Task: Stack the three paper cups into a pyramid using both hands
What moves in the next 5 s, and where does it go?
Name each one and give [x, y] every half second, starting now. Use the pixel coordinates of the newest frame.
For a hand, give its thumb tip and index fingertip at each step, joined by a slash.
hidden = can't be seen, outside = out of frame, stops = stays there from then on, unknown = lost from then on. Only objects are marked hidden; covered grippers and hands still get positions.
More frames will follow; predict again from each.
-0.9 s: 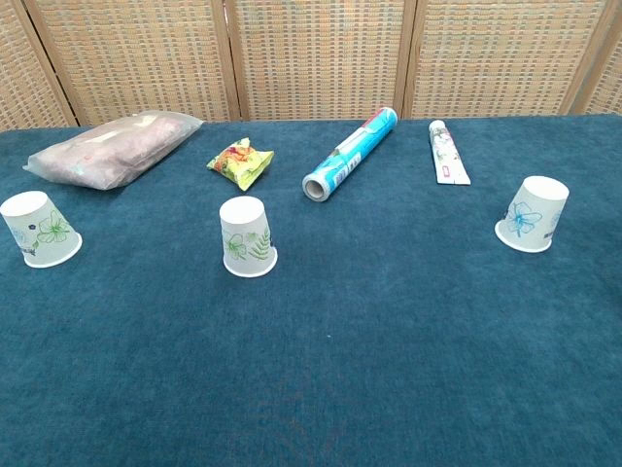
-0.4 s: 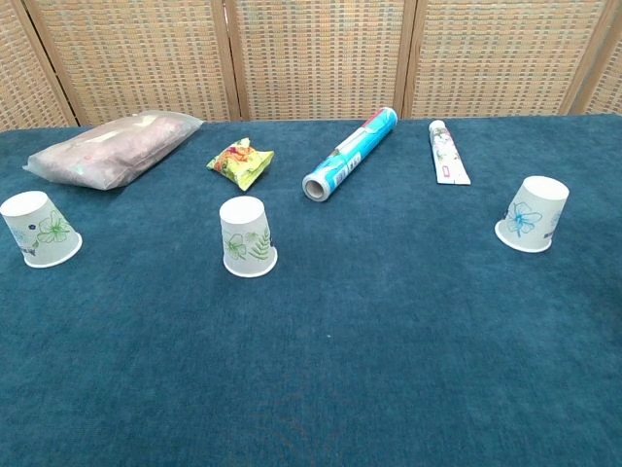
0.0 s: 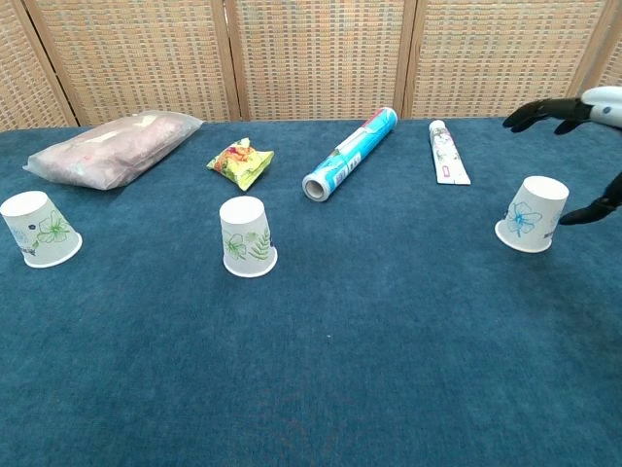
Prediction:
paper cup with blue flower: [532, 215] [532, 215] [516, 213] [425, 195] [336, 216] [311, 228] [305, 230] stops
left robot hand: outside outside outside outside outside outside outside outside outside [0, 229]/[14, 154] [28, 240]/[50, 190]
right robot hand: [561, 221]/[503, 125] [535, 229]/[491, 167] [516, 221]/[493, 184] [425, 204]/[402, 170] [331, 228]/[308, 193] [305, 241]/[283, 206] [323, 231]/[272, 154] [454, 176]/[394, 72] outside outside outside

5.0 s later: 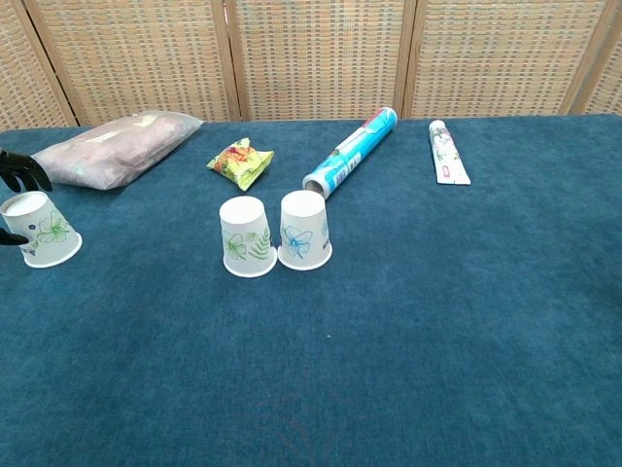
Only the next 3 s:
paper cup with green flower: [41, 230] [41, 225] [153, 136] [263, 158] [271, 176] [283, 175] [283, 175]
left robot hand: [28, 240]/[50, 190] [35, 233]/[47, 194] [143, 148]/[160, 97] [256, 165]/[278, 119] [266, 184]/[289, 138] [265, 180]/[301, 113] [246, 158]/[294, 52]

